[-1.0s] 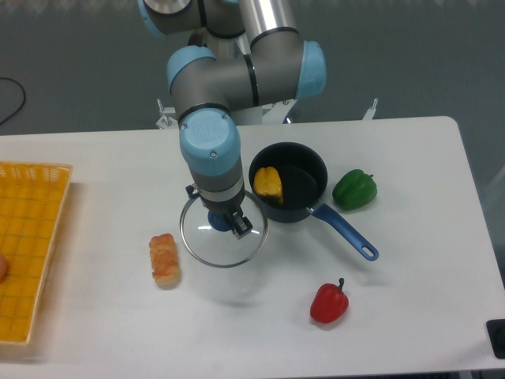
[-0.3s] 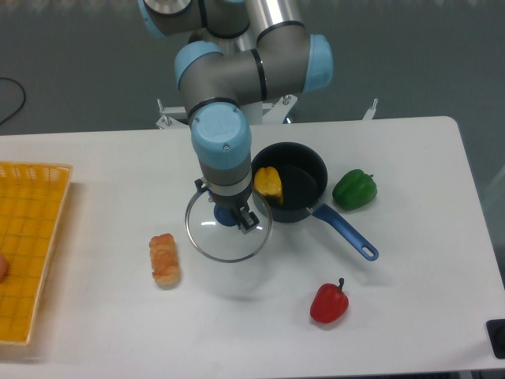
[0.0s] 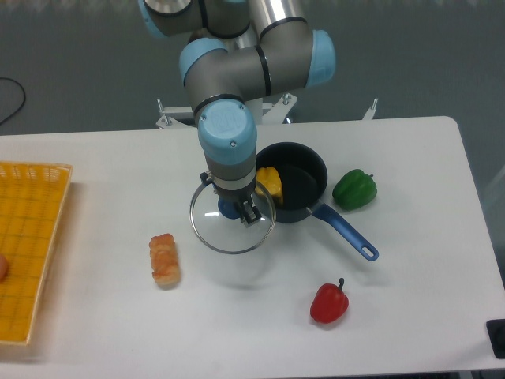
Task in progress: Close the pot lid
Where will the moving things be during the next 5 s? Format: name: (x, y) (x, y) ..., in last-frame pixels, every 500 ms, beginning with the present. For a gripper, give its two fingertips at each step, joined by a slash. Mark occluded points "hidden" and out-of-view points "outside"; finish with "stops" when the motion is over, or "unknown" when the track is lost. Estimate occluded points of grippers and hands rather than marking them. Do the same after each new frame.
glass lid with blue knob: (233, 216) (249, 204) (260, 190) (271, 180) (280, 175) (285, 173) stops
gripper: (245, 214)/(235, 196) (258, 206)/(250, 186) (271, 191)/(263, 172) (280, 180)/(271, 161) (287, 178)/(279, 159) (292, 174)/(286, 155) stops

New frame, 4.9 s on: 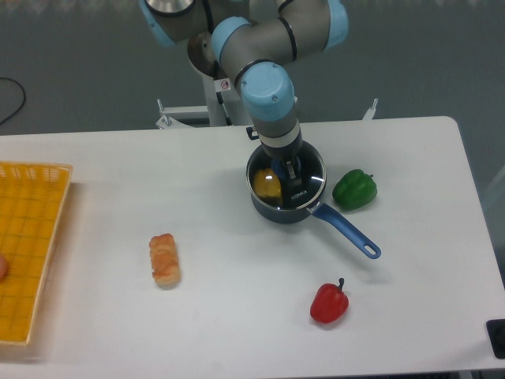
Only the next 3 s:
gripper: (294, 176)/(288, 158) (293, 178)/(287, 156) (294, 180)/(286, 153) (299, 187)/(288, 150) (314, 177)/(298, 138) (377, 145)/(366, 106) (412, 125)/(399, 90)

